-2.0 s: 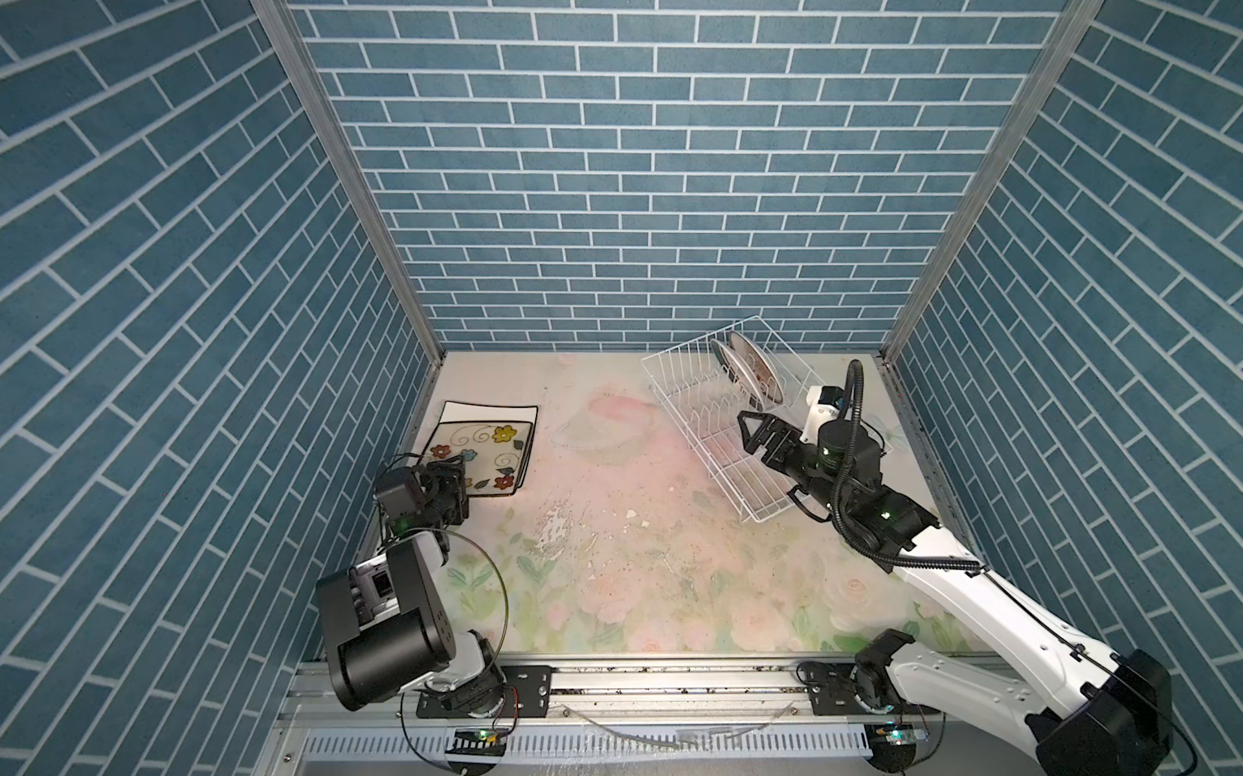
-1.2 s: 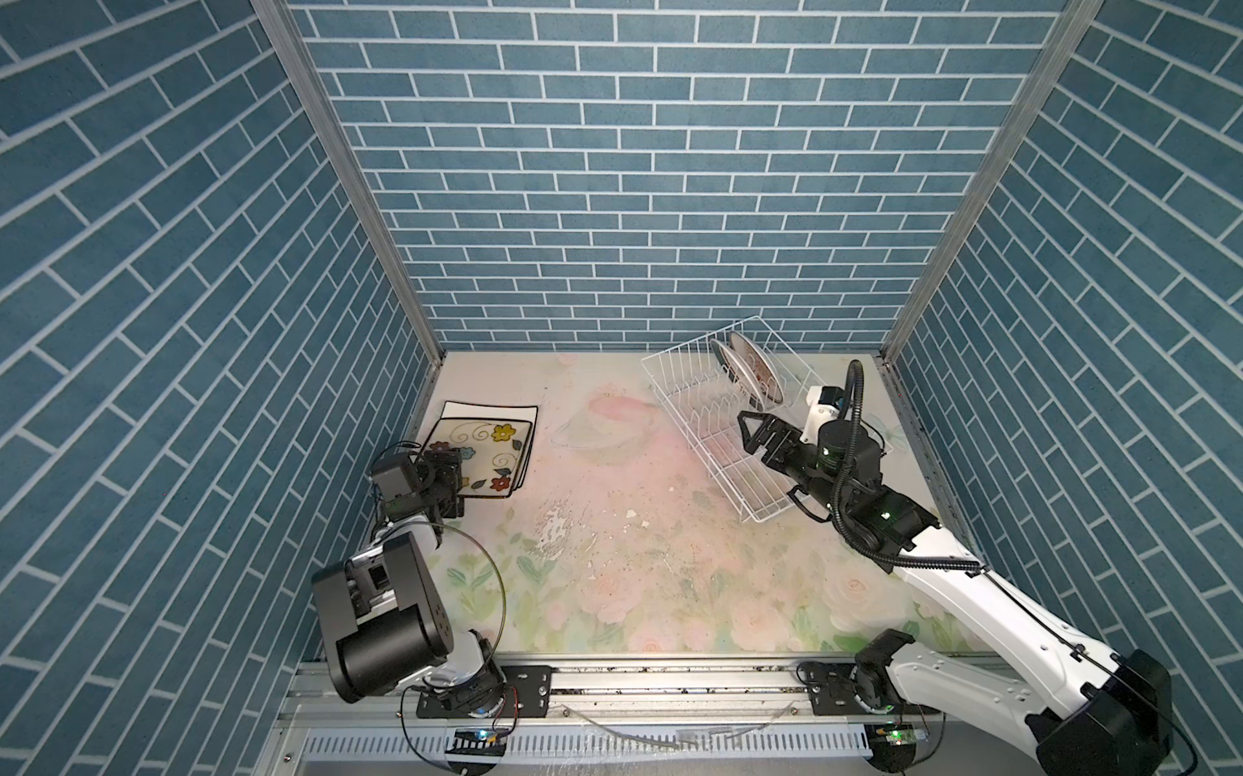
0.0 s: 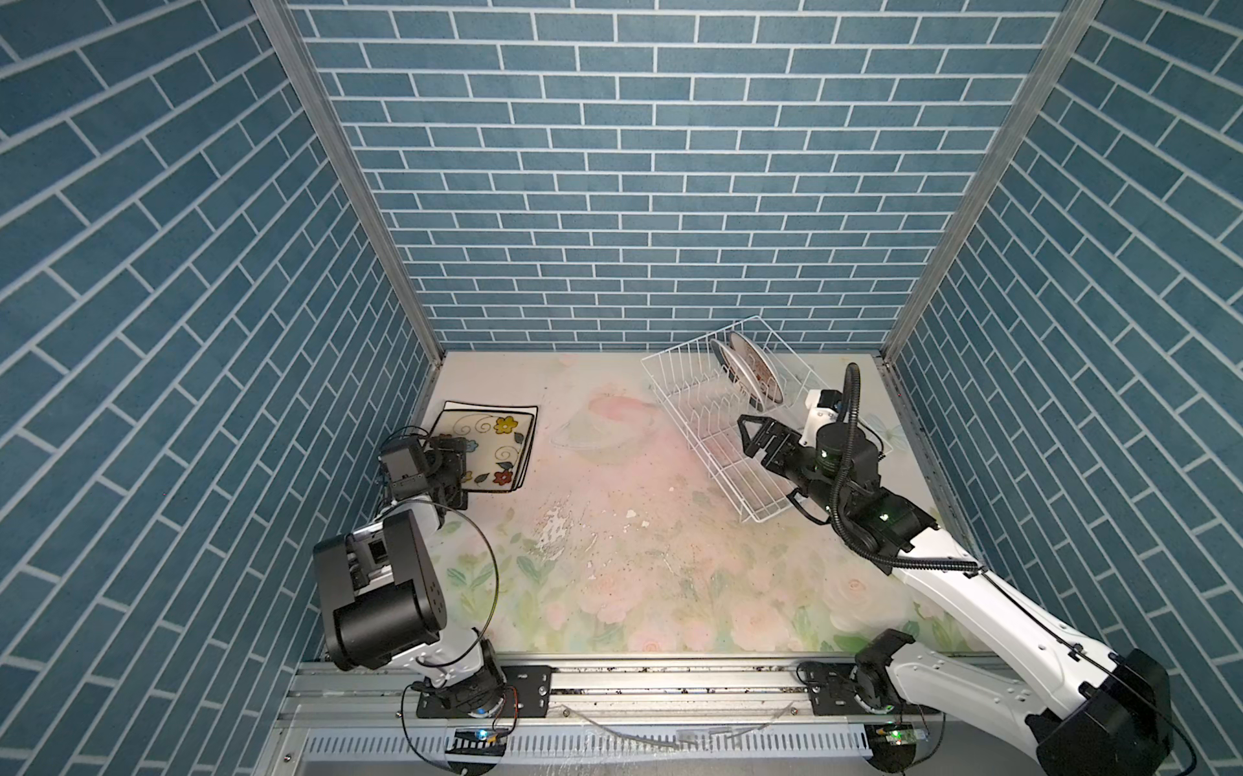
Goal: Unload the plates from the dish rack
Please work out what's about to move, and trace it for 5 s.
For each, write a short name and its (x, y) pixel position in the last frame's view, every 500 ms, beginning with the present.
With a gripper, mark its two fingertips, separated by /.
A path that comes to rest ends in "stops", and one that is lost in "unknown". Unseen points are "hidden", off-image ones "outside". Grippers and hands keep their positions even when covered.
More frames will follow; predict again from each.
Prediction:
robot's left gripper: (465, 482)/(463, 439) (468, 478)/(467, 435) (466, 482)/(467, 437) (461, 488)/(463, 442) (451, 488)/(455, 441) (446, 487)/(456, 440) (477, 453)/(510, 418) (521, 442)/(560, 417) (535, 445)/(575, 422) stops
robot's right gripper: (742, 418)/(777, 437) (742, 418)/(777, 437) (742, 418)/(778, 437) (743, 418)/(779, 437) (751, 426)/(792, 443) (763, 425)/(818, 429) (759, 416)/(814, 407) (754, 401)/(800, 379) (741, 380)/(767, 362) (739, 376)/(754, 365) (741, 372)/(749, 365)

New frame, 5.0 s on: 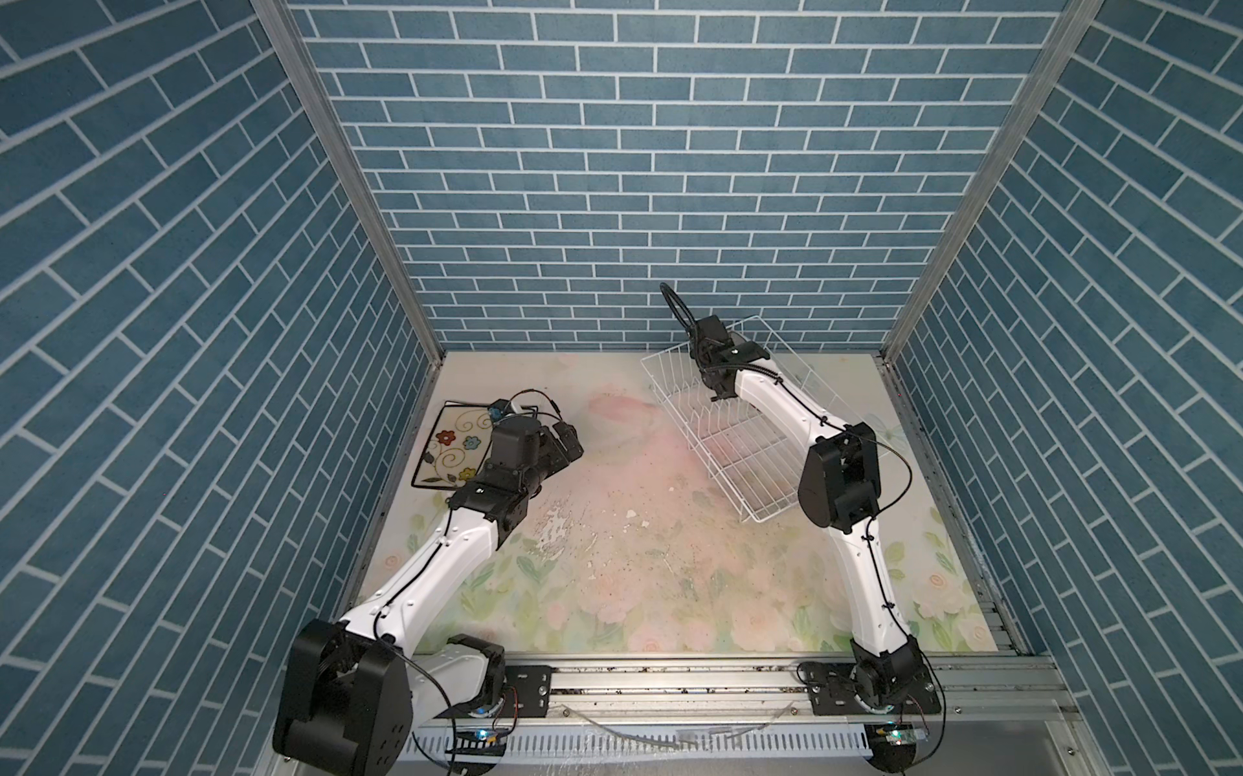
round green-rimmed plate: (738, 372) hidden hidden hidden hidden hidden (681, 351) (644, 407) (637, 412) stops
robot's left gripper: (533, 453)/(573, 429) (532, 455)/(572, 431) (532, 455)/(572, 431) (532, 454)/(572, 430) (532, 454)/(572, 430) (532, 454)/(572, 430) (544, 449)/(580, 425) (569, 442)/(599, 423) (592, 437)/(603, 428) (597, 432)/(603, 427) (597, 423)/(599, 421)
robot's right gripper: (741, 372)/(749, 365) (744, 368)/(748, 365) (742, 367)/(745, 365) (739, 359)/(742, 356) (737, 336)/(740, 333) (727, 319)/(731, 316) (713, 360)/(717, 358) (670, 409)/(674, 409) (663, 417)/(667, 418) stops

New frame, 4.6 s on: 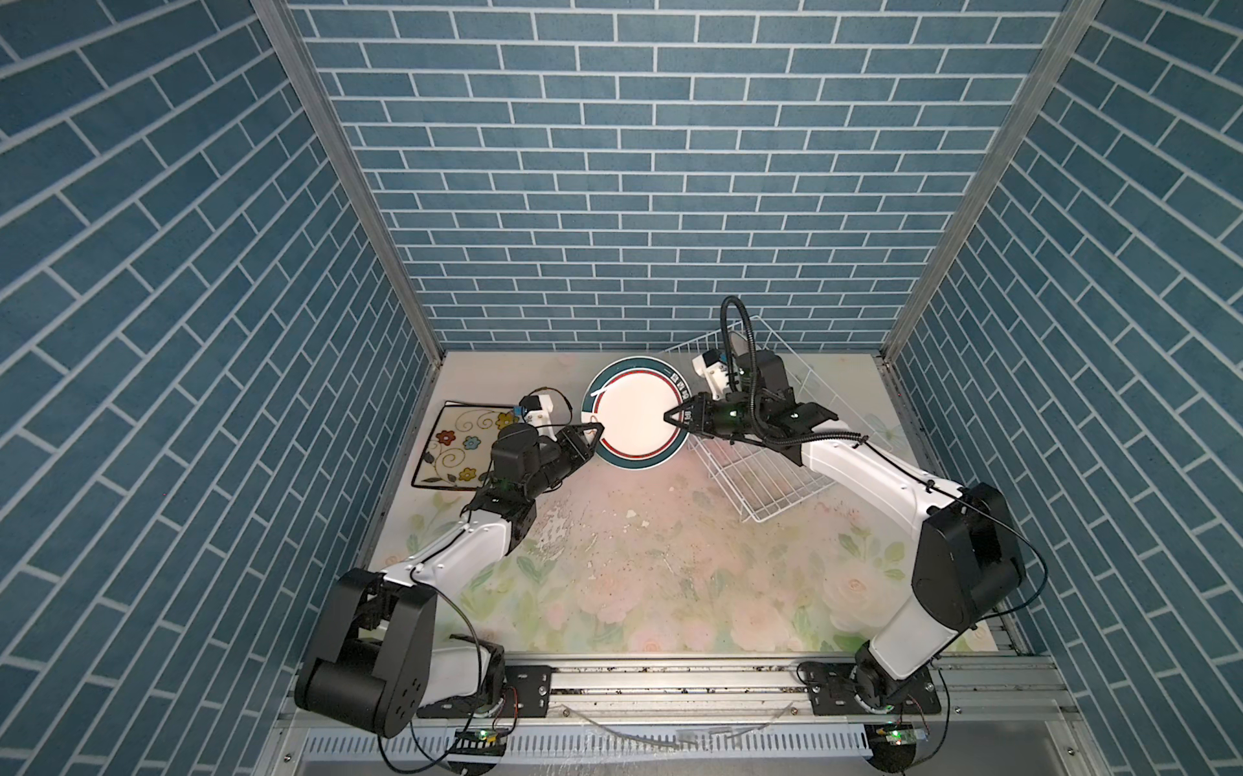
round green-rimmed plate: (635, 411) (633, 409) (629, 429) (616, 443) (606, 451) (596, 455) stops
robot's left gripper: (597, 430)/(602, 426) (597, 423)/(598, 422) (591, 439)/(592, 437) (580, 454)/(582, 452) (571, 464)/(572, 461) (564, 471)/(566, 469) (561, 470)/(563, 468) (562, 465)/(565, 460) (556, 473)/(574, 445) (546, 480)/(569, 445) (540, 471)/(563, 436)
robot's right gripper: (664, 417)/(666, 418) (661, 416)/(664, 417) (659, 414)/(688, 427) (678, 417)/(713, 428) (685, 420)/(721, 430) (692, 422)/(729, 430) (697, 418)/(734, 426) (700, 416)/(737, 424) (703, 418)/(742, 427) (737, 418)/(785, 423) (765, 405)/(800, 393)

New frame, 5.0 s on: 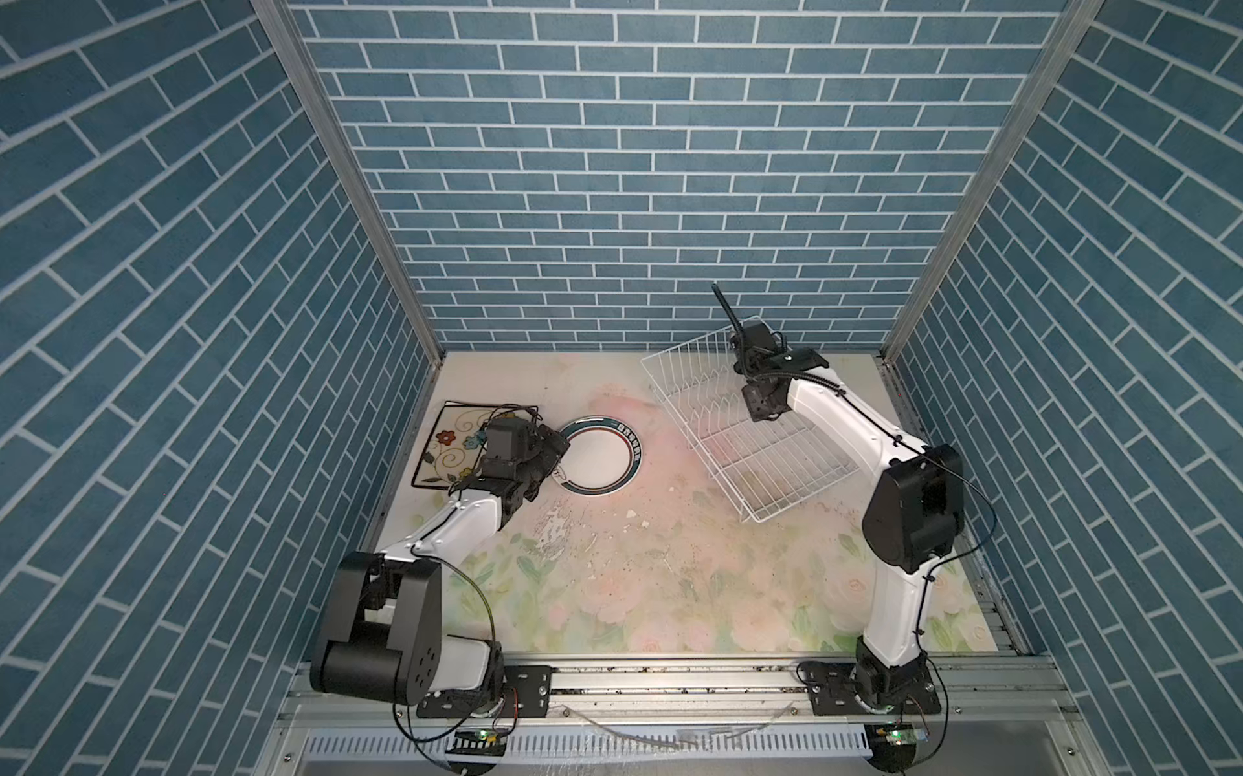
round orange sunburst plate: hidden hidden hidden hidden hidden hidden hidden (728, 307) (719, 326) (698, 347) (674, 367)
robot's left gripper: (540, 471)/(563, 436) (538, 470)/(561, 435) (537, 469)/(560, 434) (535, 470)/(559, 435) (534, 470)/(558, 435) (533, 469)/(558, 434) (533, 469)/(558, 435) (536, 465)/(560, 431) (538, 462)/(562, 428) (549, 452)/(570, 422) (569, 438)/(586, 413)
robot's right gripper: (765, 405)/(800, 393) (776, 384)/(789, 375) (769, 376)/(780, 367) (769, 373)/(777, 365) (770, 358)/(772, 356) (769, 355)/(772, 353) (776, 331)/(778, 329) (774, 304)/(777, 302) (781, 336)/(784, 337) (729, 365)/(731, 366) (705, 387)/(707, 388)

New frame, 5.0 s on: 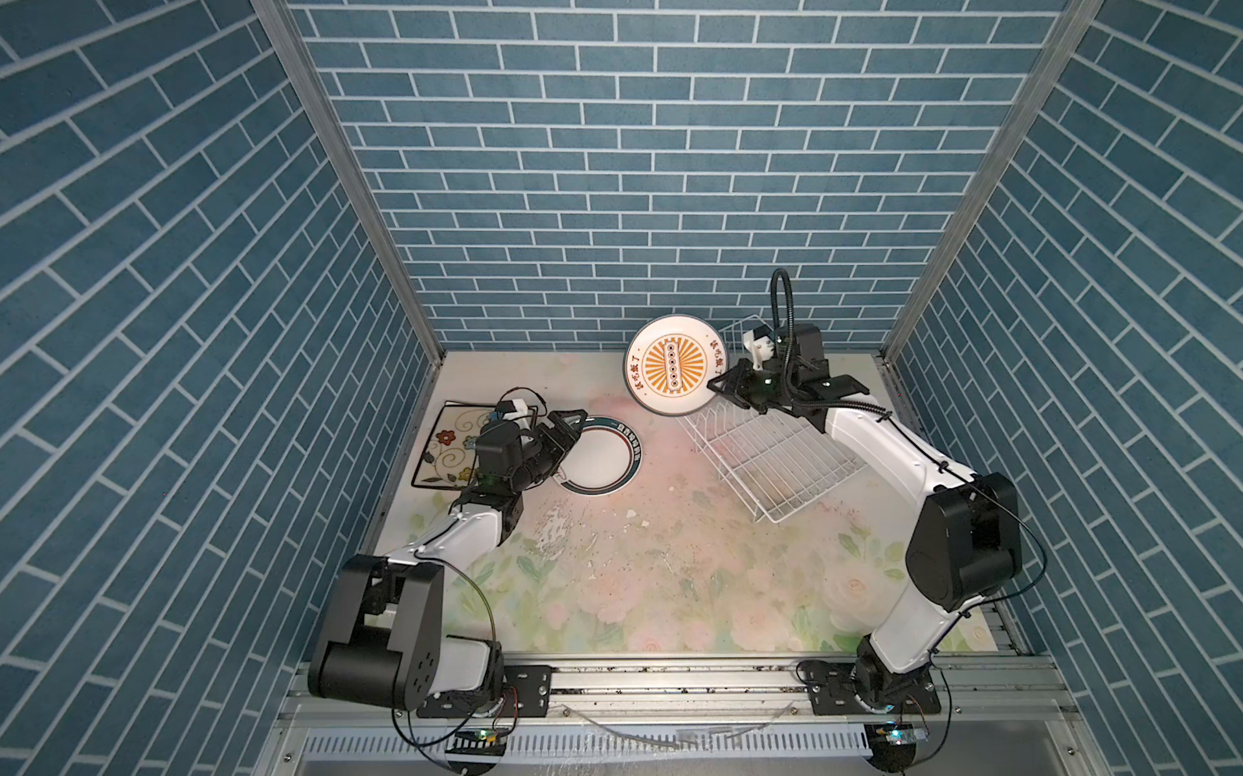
round orange sunburst plate: (676, 365) (643, 398) (636, 407) (632, 412) (625, 418) (606, 431) (594, 443) (590, 452) stops
robot's left gripper: (568, 438)/(585, 413) (582, 433)/(596, 411) (590, 430)/(598, 415) (595, 424)/(595, 423) (592, 426)/(593, 424) (568, 440)/(569, 438) (558, 457)/(560, 455) (557, 464)/(558, 462) (557, 467)/(559, 464) (555, 470)/(563, 460) (547, 471)/(567, 448)
robot's right gripper: (707, 385)/(709, 387) (680, 413)/(682, 414) (671, 425)/(673, 426) (667, 427)/(669, 429) (659, 427)/(676, 439) (680, 406)/(701, 420) (690, 410)/(714, 424) (695, 413)/(719, 426) (697, 418)/(721, 431) stops

